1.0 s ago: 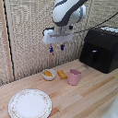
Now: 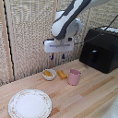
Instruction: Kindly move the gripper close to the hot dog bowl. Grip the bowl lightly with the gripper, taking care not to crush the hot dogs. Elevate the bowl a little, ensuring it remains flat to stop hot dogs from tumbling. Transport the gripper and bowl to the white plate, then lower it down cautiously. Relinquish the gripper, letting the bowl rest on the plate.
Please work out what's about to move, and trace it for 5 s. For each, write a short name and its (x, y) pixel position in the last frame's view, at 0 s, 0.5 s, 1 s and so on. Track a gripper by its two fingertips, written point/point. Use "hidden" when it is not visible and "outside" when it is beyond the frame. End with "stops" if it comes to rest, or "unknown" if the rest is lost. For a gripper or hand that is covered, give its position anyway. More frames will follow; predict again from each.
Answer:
small white bowl: (49, 75) (49, 75) (49, 75) (49, 75) (50, 75) (51, 74) (53, 74) (53, 67) (51, 58) (45, 54) (38, 62)
yellow hot dog bun: (48, 74) (48, 74) (48, 74) (48, 74) (49, 73) (50, 73) (52, 73) (52, 65) (50, 56) (43, 52) (36, 60)
gripper: (64, 58)/(53, 59) (65, 65)/(55, 67) (65, 72)/(56, 74) (64, 75)/(55, 77) (64, 75)/(56, 77) (63, 75)/(61, 76) (62, 75)/(61, 75) (62, 64)/(61, 64) (60, 55)/(60, 55) (54, 51)/(53, 51) (47, 53)/(46, 53)

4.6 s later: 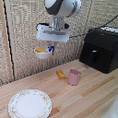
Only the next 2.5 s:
small white bowl: (43, 53) (36, 64) (29, 76) (27, 92) (27, 104) (29, 105)
yellow hot dog bun: (41, 51) (35, 63) (28, 75) (25, 91) (26, 103) (28, 104)
gripper: (52, 51)/(52, 51) (45, 54)/(45, 54) (39, 67)/(38, 67) (33, 86)/(33, 86) (37, 101)/(36, 102) (37, 100)/(36, 101)

